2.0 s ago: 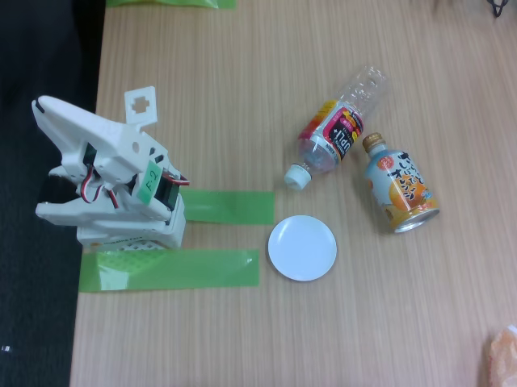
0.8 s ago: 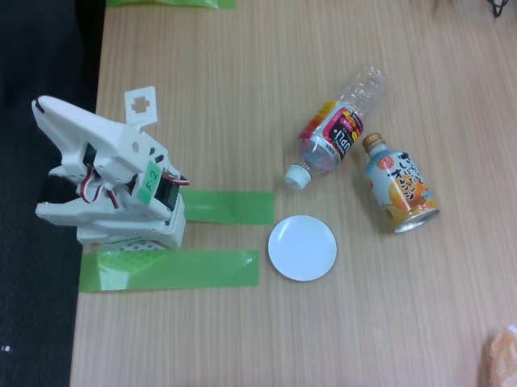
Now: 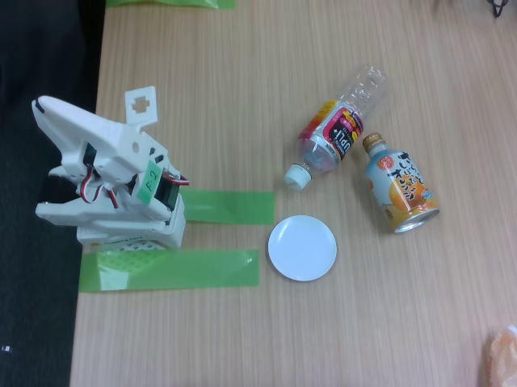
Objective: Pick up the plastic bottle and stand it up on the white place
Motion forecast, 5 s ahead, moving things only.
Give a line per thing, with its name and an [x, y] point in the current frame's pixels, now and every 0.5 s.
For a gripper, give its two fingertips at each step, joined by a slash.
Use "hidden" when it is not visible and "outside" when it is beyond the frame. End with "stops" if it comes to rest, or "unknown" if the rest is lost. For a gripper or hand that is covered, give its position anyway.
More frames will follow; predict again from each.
gripper: [36, 99]/[36, 99] [36, 99]/[36, 99] [36, 99]/[36, 100] [51, 97]/[50, 97] [95, 58]/[94, 58] [175, 73]/[159, 60] [219, 121]/[199, 82] [259, 119]/[262, 68] [350, 155]/[386, 118] [357, 197]/[403, 174] [354, 209]/[400, 189]

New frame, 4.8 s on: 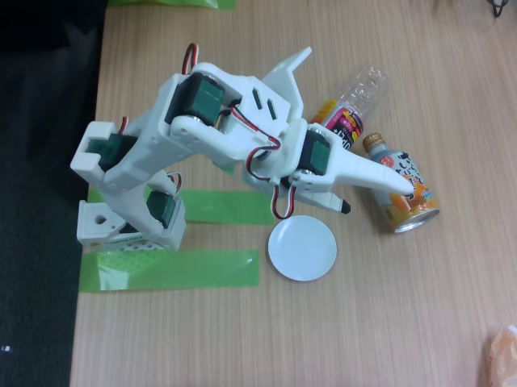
gripper: [354, 208]/[400, 188] [354, 209]/[400, 189] [343, 193]/[389, 173] [334, 136]/[373, 106] [300, 127]/[338, 100] [293, 118]/[334, 111] [260, 127]/[300, 126] [259, 121]/[297, 128] [265, 127]/[302, 135] [267, 136]/[303, 142] [281, 163]/[316, 171]

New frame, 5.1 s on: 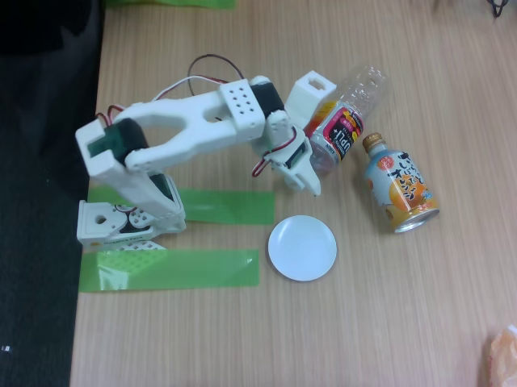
gripper: [278, 169]/[313, 177] [280, 171]/[314, 179] [279, 163]/[314, 170] [283, 162]/[318, 168] [289, 159]/[324, 164] [278, 171]/[312, 177] [278, 171]/[306, 177] [277, 173]/[292, 176] [277, 173]/[296, 176] [277, 173]/[302, 178] [282, 166]/[307, 171]

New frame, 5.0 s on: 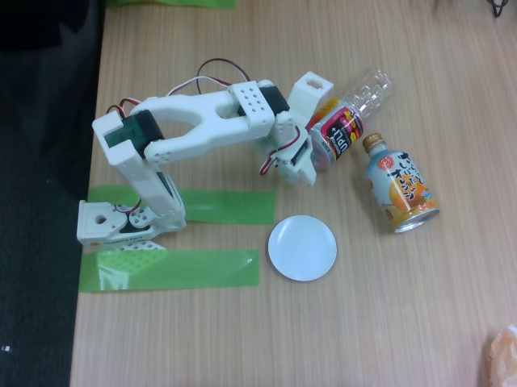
clear plastic bottle with pink label: [339, 125] [339, 125] [339, 125] [339, 125] [334, 120] [345, 139] [346, 107] [346, 75] [323, 70] [309, 104] [301, 145]
orange juice can with gold cap: [401, 185] [401, 185] [401, 185] [401, 185] [401, 185] [410, 193] stops
gripper: [282, 166]/[307, 171] [285, 165]/[310, 171] [285, 164]/[310, 172] [279, 157]/[304, 163] [276, 161]/[289, 165] [283, 175]/[296, 180] [272, 147]/[286, 151] [286, 132]/[301, 133] [301, 149]/[317, 142] [312, 180]/[325, 165] [289, 194]/[299, 173]

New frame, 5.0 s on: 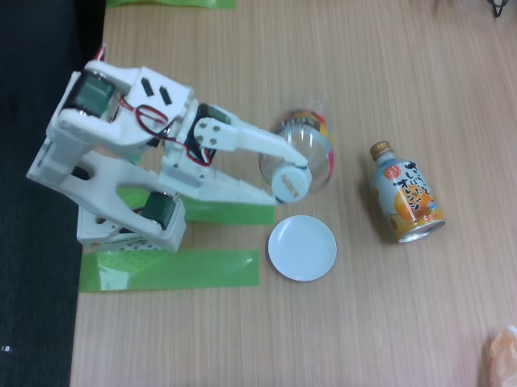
clear plastic bottle with pink label: [301, 145] [299, 183] [297, 221] [295, 223] [295, 217] [295, 212] [295, 207] [303, 211] [310, 215] [303, 221] [301, 222]
gripper: [289, 194]/[299, 173] [283, 216]/[290, 195] [275, 215]/[282, 194] [278, 207]/[284, 187] [286, 178]/[288, 159] [288, 179]/[290, 161] [292, 170]/[292, 153] [307, 171]/[307, 153] [307, 172]/[307, 154] [296, 186]/[298, 168] [296, 186]/[298, 167]

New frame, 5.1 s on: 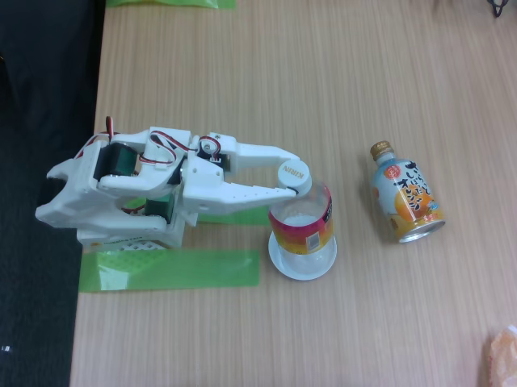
clear plastic bottle with pink label: [301, 222] [301, 222] [301, 222] [301, 222] [293, 222] [291, 222] [291, 216] [291, 209] [291, 209] [291, 215] [296, 215]
small white plate: [302, 247] [302, 247] [302, 247] [302, 247] [298, 249] [296, 249] [292, 247] [286, 245] stops
gripper: [296, 186]/[298, 168] [296, 186]/[298, 168] [297, 186]/[299, 168] [297, 186]/[299, 168] [291, 189]/[293, 171] [290, 189]/[292, 171] [292, 173]/[292, 154] [292, 173]/[292, 152] [291, 186]/[292, 165] [290, 189]/[292, 167] [290, 188]/[294, 146]

